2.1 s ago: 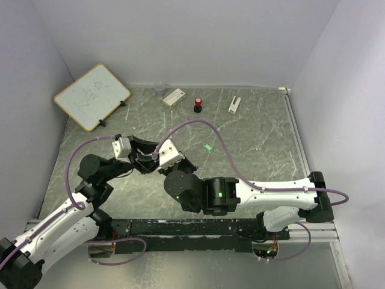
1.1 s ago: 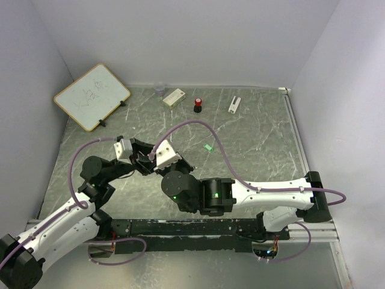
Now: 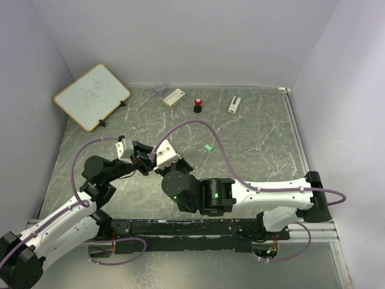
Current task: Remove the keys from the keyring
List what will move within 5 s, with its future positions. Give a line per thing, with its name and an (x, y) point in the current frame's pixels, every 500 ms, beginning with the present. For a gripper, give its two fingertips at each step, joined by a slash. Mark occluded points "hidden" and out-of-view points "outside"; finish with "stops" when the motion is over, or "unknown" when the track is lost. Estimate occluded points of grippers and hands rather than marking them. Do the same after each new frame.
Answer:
robot's left gripper: (169, 150)/(170, 152) (169, 151)/(170, 151) (169, 152)/(169, 152) (169, 153)/(169, 153) (169, 155)/(169, 155) (168, 155)/(168, 155) (170, 154)/(170, 155) (171, 152)/(173, 160) (167, 149)/(170, 155) (168, 150)/(169, 152) (169, 151)/(169, 151)

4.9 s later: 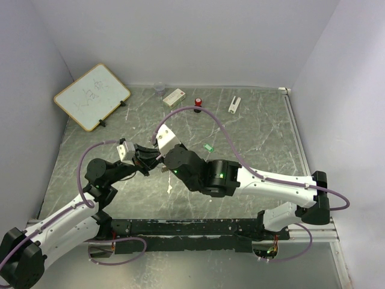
metal keyring with hanging clips: (164, 166) (164, 167) (163, 168) (164, 172) (164, 176) (164, 177) (164, 177) (165, 181) stops
robot's left gripper: (169, 151)/(169, 151) (170, 154)/(170, 154) (170, 158)/(170, 158) (171, 164)/(171, 164) (172, 169)/(172, 169) (170, 170)/(170, 170) (171, 170)/(171, 170) (171, 174)/(171, 174) stops
robot's right gripper: (169, 148)/(170, 147) (171, 148)/(171, 148) (171, 151)/(172, 150) (172, 154)/(173, 153) (171, 159)/(171, 158) (172, 161)/(172, 160) (175, 161)/(177, 158) (184, 161)/(188, 156) (181, 168)/(186, 161) (177, 176)/(181, 170) (171, 176)/(175, 168)

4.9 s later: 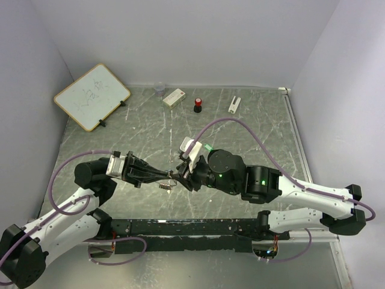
metal keyring with hanging clips: (165, 182) (164, 184) (164, 185) (162, 186) (162, 181) (164, 163) (166, 161) (169, 163) (171, 159) (173, 153) (168, 149)
key with blue tag: (170, 173) (168, 173) (168, 173) hidden (178, 158) hidden hidden hidden hidden (227, 145) (227, 145)
robot's left gripper: (170, 177)/(170, 177) (169, 177)/(169, 177) (169, 176)/(169, 176) (167, 176)/(167, 176) (166, 173)/(166, 173) (173, 148)/(173, 148) (172, 149)/(172, 149) (173, 151)/(173, 151) (176, 144)/(176, 144) (175, 136)/(182, 141) (170, 130)/(182, 139)
robot's right gripper: (172, 175)/(176, 168) (169, 176)/(171, 171) (166, 176)/(167, 175) (163, 176)/(163, 175) (177, 160)/(177, 160) (208, 141)/(209, 141) (215, 143)/(216, 143) (227, 136)/(228, 136) (232, 143)/(233, 143) (232, 148)/(233, 148) (231, 144)/(238, 144)

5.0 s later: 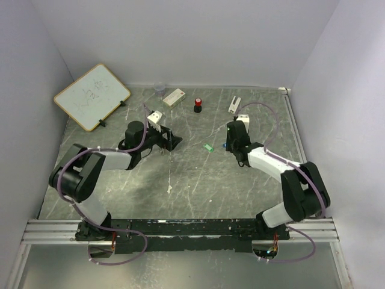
robot's left gripper: (170, 130)/(182, 139) (167, 133)/(179, 142) (162, 137)/(176, 144) (161, 131)/(175, 139) (172, 140)/(181, 150) (175, 139)/(183, 152) (173, 137)/(182, 149) (172, 137)/(182, 149) (172, 141)/(182, 153) stops
robot's right gripper: (231, 144)/(238, 145) (236, 139)/(244, 140) (236, 139)/(244, 140) (232, 139)/(236, 140) (208, 128)/(214, 128) (176, 124)/(181, 123) (173, 131)/(177, 130) (171, 134)/(175, 132) (167, 132)/(172, 131) (168, 135)/(172, 134) (167, 136)/(169, 135)

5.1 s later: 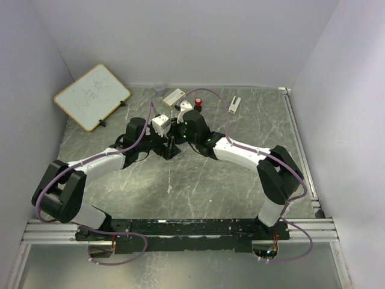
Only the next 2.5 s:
robot's left gripper: (170, 141)/(181, 151) (171, 142)/(182, 153) (171, 141)/(181, 152) (167, 135)/(178, 148) (155, 123)/(170, 136) (145, 127)/(163, 136)
robot's right gripper: (167, 136)/(169, 135) (166, 139)/(170, 137) (166, 139)/(167, 138) (169, 138)/(170, 137) (177, 145)/(178, 145) (206, 129)/(212, 128)

